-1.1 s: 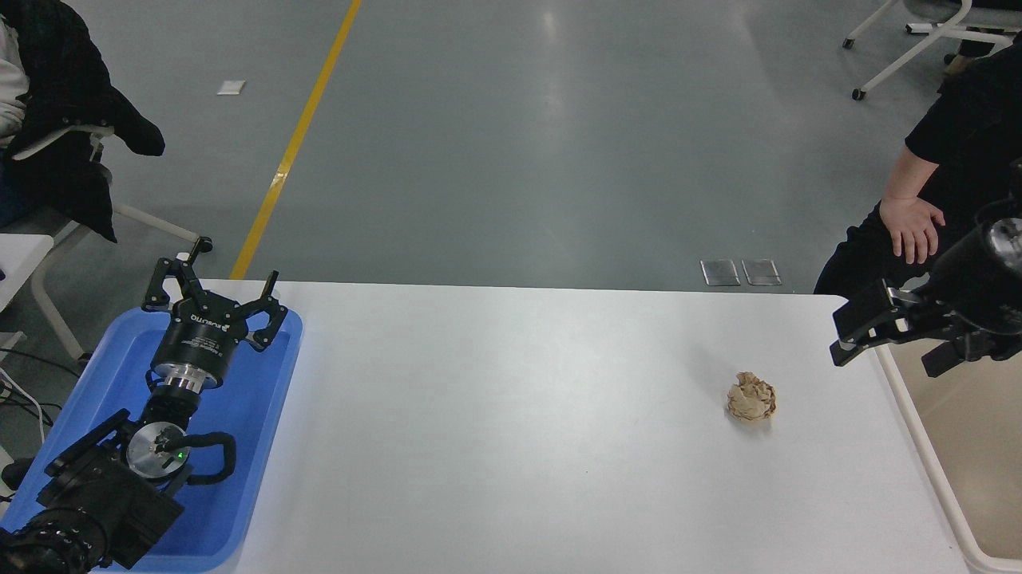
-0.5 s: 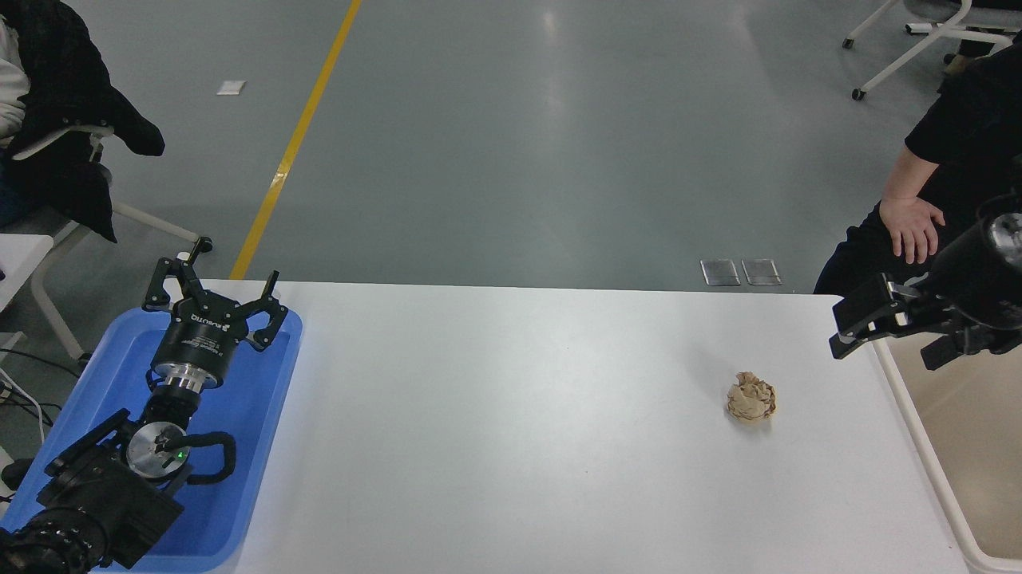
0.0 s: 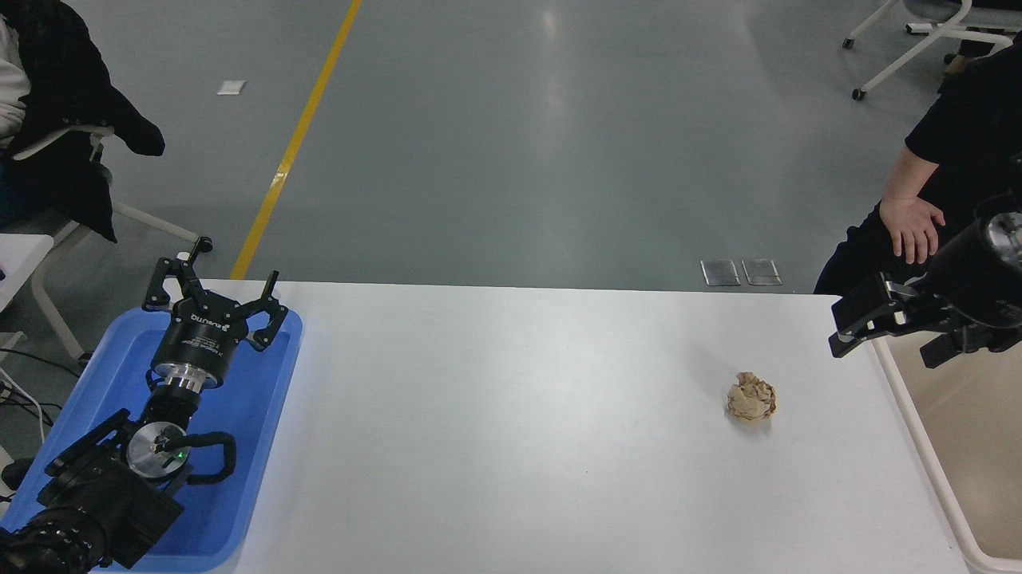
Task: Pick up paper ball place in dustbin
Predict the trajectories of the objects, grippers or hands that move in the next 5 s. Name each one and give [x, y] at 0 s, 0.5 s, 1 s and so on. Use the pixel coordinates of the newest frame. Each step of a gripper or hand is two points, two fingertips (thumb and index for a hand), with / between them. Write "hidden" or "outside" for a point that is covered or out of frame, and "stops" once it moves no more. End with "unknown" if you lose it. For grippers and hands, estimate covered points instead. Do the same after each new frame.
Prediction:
crumpled brown paper ball: [751, 399] [751, 399] [751, 399] [751, 399] [751, 399] [751, 399] [751, 399] [751, 399] [747, 397] [750, 384] [789, 349]
robot's right gripper: [838, 349]/[924, 359] [840, 350]/[925, 360] [832, 339]/[917, 349] [841, 317]/[925, 328] [841, 295]/[921, 305] [794, 311]/[863, 317] [763, 350]/[824, 361] [739, 380]/[796, 395] [733, 390]/[769, 401] [750, 396]/[750, 396] [798, 352]/[798, 352]

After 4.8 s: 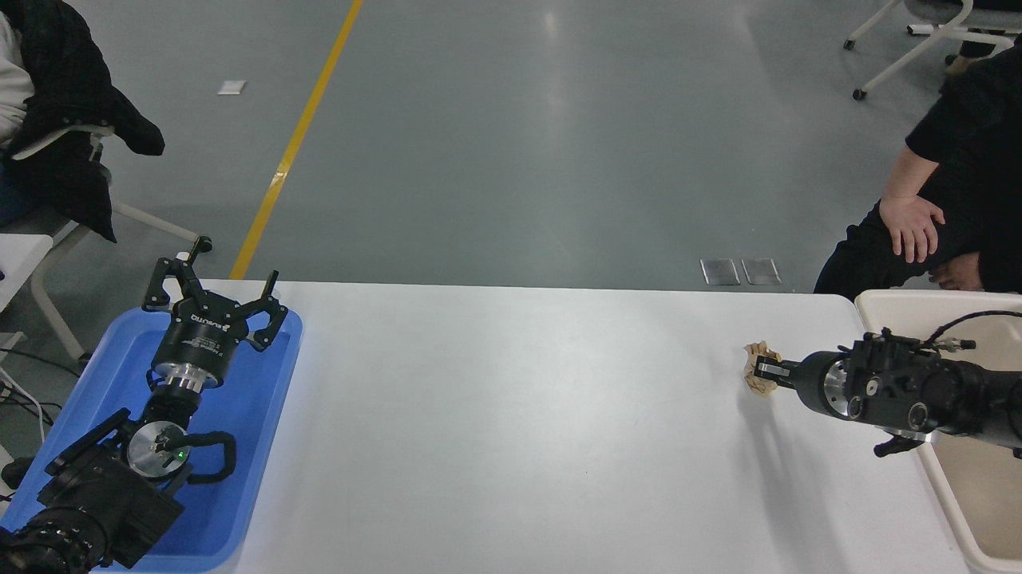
crumpled brown paper ball: [763, 368] [833, 318] [893, 247] [915, 226] [974, 222] hidden hidden [1019, 410] [991, 424] hidden hidden
human hand on the left: [944, 223]/[933, 255] [944, 223]/[934, 255] [936, 237]/[931, 266] [940, 266]/[933, 294] [986, 279]/[979, 307] [1020, 278]/[1016, 306] [1020, 279]/[1018, 305] [1020, 269]/[1014, 297] [959, 277]/[948, 295] [963, 285]/[951, 303] [960, 285]/[947, 303]
robot's right gripper: [771, 371]/[771, 371] [846, 313]/[846, 313] [905, 242]/[905, 242] [935, 216]/[935, 216] [979, 222]/[979, 222] outside outside outside [996, 398]/outside [950, 343]/[997, 393] [857, 229]/[837, 286]

